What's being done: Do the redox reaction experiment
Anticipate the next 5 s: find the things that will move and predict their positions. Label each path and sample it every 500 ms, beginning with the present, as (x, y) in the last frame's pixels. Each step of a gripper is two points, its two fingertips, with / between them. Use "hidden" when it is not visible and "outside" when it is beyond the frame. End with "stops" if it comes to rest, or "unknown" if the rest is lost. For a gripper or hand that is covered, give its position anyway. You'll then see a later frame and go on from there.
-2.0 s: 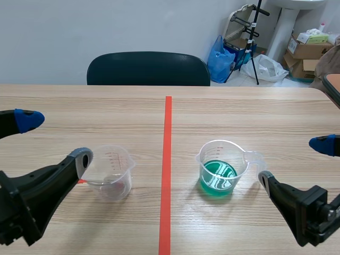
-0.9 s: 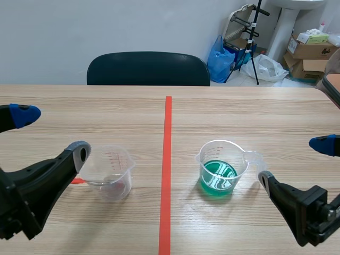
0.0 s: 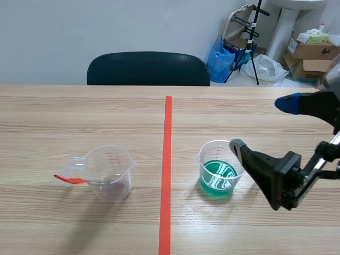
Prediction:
metal plate with red tab: (93, 183) (93, 183) (93, 183) (93, 183) (93, 182) (96, 177) (99, 171) (89, 141) (80, 110) (71, 85) (72, 83)
robot's right gripper: (235, 140)/(278, 103) (168, 163)/(202, 109) (118, 198)/(145, 139) (75, 193)/(103, 134) (68, 173)/(93, 124) (79, 149)/(81, 143) (84, 143)/(84, 141) (71, 103)/(72, 102) (58, 64)/(59, 63) (43, 28)/(44, 27) (45, 28)/(47, 27)

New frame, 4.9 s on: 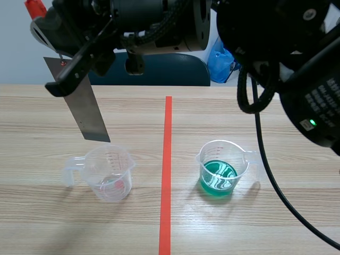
metal plate with red tab: (72, 83) (72, 84) (72, 85) (72, 85) (71, 84) (70, 83) (70, 83) (70, 83) (98, 75) (137, 69) (192, 81)
robot's right gripper: (45, 28)/(47, 27) (45, 28)/(47, 27) (45, 28)/(47, 27) (45, 28)/(47, 27) (44, 26)/(46, 25) (43, 25)/(45, 24) (43, 25)/(45, 24) (43, 25)/(45, 24) (44, 24)/(46, 23) (132, 4)/(133, 3) (221, 26)/(222, 25)

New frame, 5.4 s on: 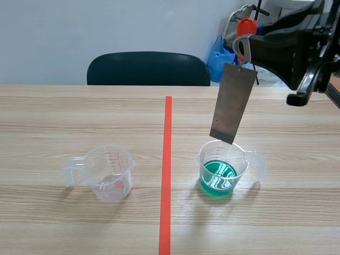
metal plate with red tab: (235, 91) (238, 104) stops
robot's left gripper: outside outside outside outside outside outside outside outside outside outside (32, 124)/(32, 124)
robot's right gripper: (245, 43)/(246, 42) (245, 55)/(246, 54) stops

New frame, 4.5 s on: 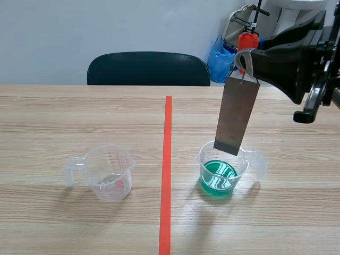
metal plate with red tab: (238, 104) (238, 104) (238, 105) (239, 105) (239, 105) (239, 105) (239, 105) (241, 101) stops
robot's left gripper: outside (32, 124)/(32, 124) (125, 119)/(125, 119) (177, 119)/(177, 119) (192, 125)/(192, 125) (191, 130)/(191, 130) (61, 156)/(61, 156) outside outside outside outside

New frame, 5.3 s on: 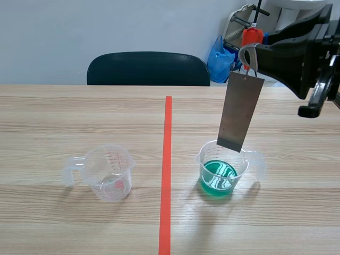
metal plate with red tab: (241, 100) (241, 100) (241, 100) (241, 100) (241, 100) (241, 100) (242, 100) (242, 101) (238, 107) (232, 119) (229, 134)
robot's right gripper: (249, 50)/(250, 49) (249, 50)/(250, 49) (249, 50)/(250, 49) (249, 50)/(250, 49) (249, 50)/(250, 49) (249, 50)/(250, 49) (249, 50)/(250, 49) (249, 52)/(250, 52) (240, 63)/(240, 62) (235, 83)/(236, 82) (228, 98)/(228, 97)

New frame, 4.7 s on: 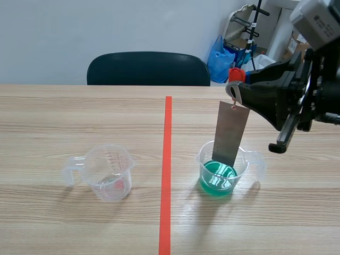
metal plate with red tab: (231, 125) (227, 139) (227, 149) (229, 151) stops
robot's right gripper: (233, 85)/(234, 84) (230, 106)/(230, 105) (231, 118)/(232, 117) (236, 124)/(237, 123) stops

